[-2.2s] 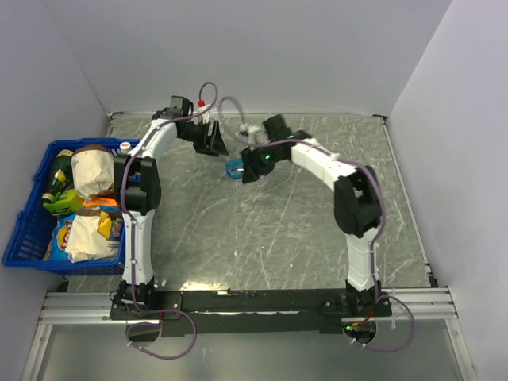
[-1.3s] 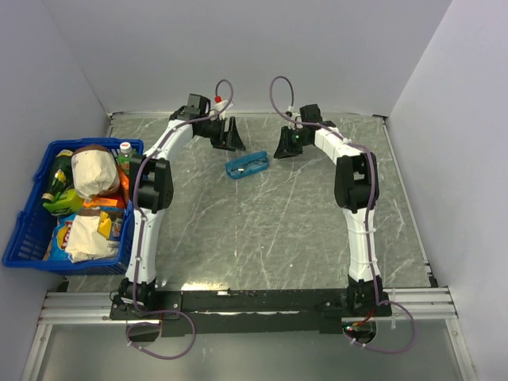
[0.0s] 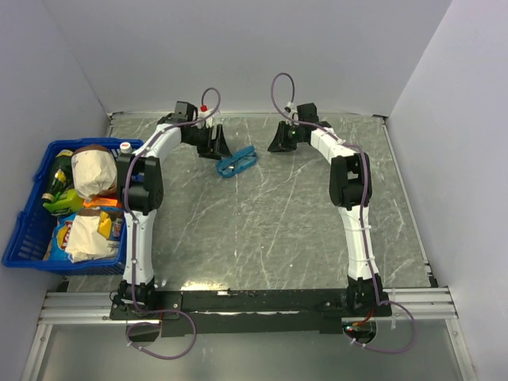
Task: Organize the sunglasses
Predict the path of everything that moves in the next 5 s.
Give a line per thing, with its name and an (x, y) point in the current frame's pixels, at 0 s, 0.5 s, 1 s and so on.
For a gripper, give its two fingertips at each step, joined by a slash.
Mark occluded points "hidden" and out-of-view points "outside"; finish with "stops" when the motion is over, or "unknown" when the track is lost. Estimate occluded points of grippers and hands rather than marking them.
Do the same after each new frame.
blue glasses case: (237, 162) (237, 162) (237, 162) (238, 162) (240, 164) (247, 168) stops
thin-framed sunglasses: (239, 164) (238, 163) (238, 163) (239, 163) (242, 165) (248, 169) stops
robot's left gripper: (222, 159)/(232, 157) (225, 165)/(237, 162) (227, 164)/(237, 162) (229, 165)/(237, 163) (233, 168)/(240, 167) (238, 171)/(245, 170) stops
robot's right gripper: (268, 150)/(271, 151) (258, 147)/(261, 148) (257, 151)/(259, 152) (258, 151)/(261, 151) (263, 147)/(266, 148) (261, 152)/(264, 153) (260, 155)/(263, 155) (259, 154)/(262, 154) (258, 154)/(261, 153) (257, 148)/(259, 148) (257, 154)/(259, 154)

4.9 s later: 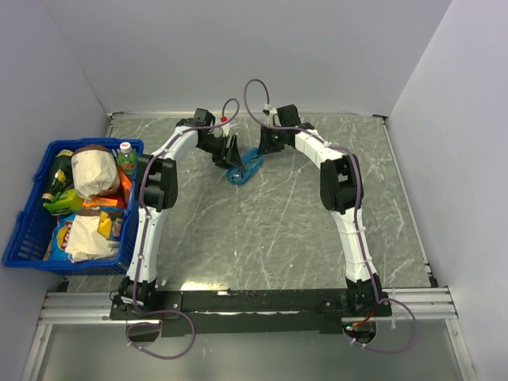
robot's left gripper: (237, 170)/(244, 168) (237, 170)/(244, 169) (237, 170)/(244, 169) (239, 171)/(247, 170) (238, 171)/(248, 171) (237, 171)/(248, 171) (240, 172)/(250, 172) (239, 172)/(252, 172) (240, 174)/(253, 174) (233, 171)/(250, 172) (188, 144)/(208, 148)
robot's right gripper: (257, 154)/(260, 153) (257, 157)/(260, 157) (274, 142)/(280, 143) (261, 162)/(268, 164) (256, 159)/(268, 169) (246, 160)/(258, 169) (245, 161)/(253, 168) (245, 162)/(251, 168) (249, 158)/(261, 169) (285, 161)/(304, 164) (312, 162)/(336, 156)

